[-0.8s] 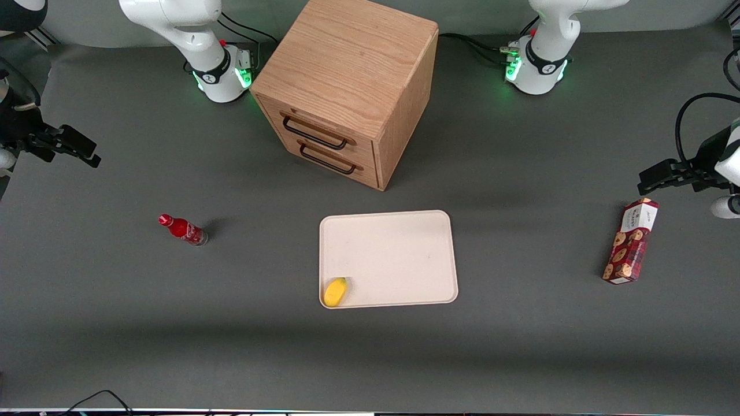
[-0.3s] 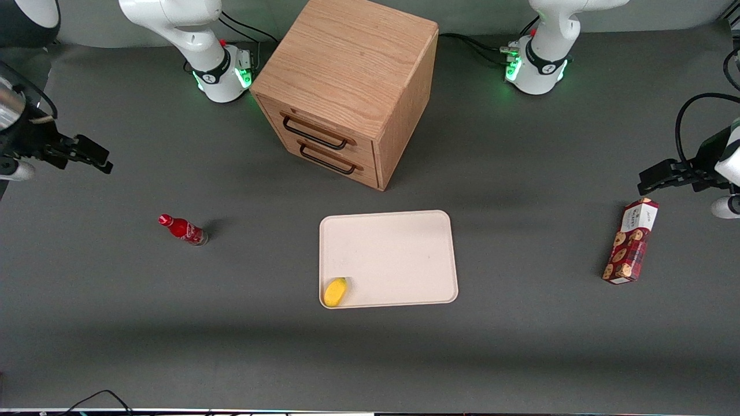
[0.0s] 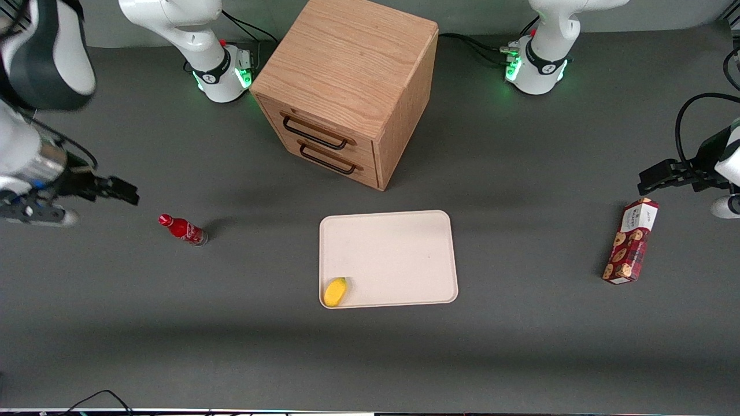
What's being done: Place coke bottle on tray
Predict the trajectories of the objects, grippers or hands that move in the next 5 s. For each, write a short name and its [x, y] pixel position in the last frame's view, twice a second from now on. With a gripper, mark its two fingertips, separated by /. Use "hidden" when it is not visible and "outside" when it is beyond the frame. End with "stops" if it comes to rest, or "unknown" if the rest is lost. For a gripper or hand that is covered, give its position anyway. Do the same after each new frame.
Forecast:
red coke bottle: [184, 230] [184, 230] [184, 230] [184, 230] [178, 227] [192, 204] [259, 192] [315, 216] [332, 236] [333, 241] [333, 244]
gripper: [97, 198]/[136, 201] [142, 232]/[175, 234] [155, 225]/[186, 227] [162, 224]/[183, 225] [163, 224]/[174, 225] [139, 192]/[154, 194] [243, 170]/[257, 174] [318, 209]/[331, 213] [325, 232]/[336, 237] [319, 233]/[338, 240] [269, 226]/[306, 231]

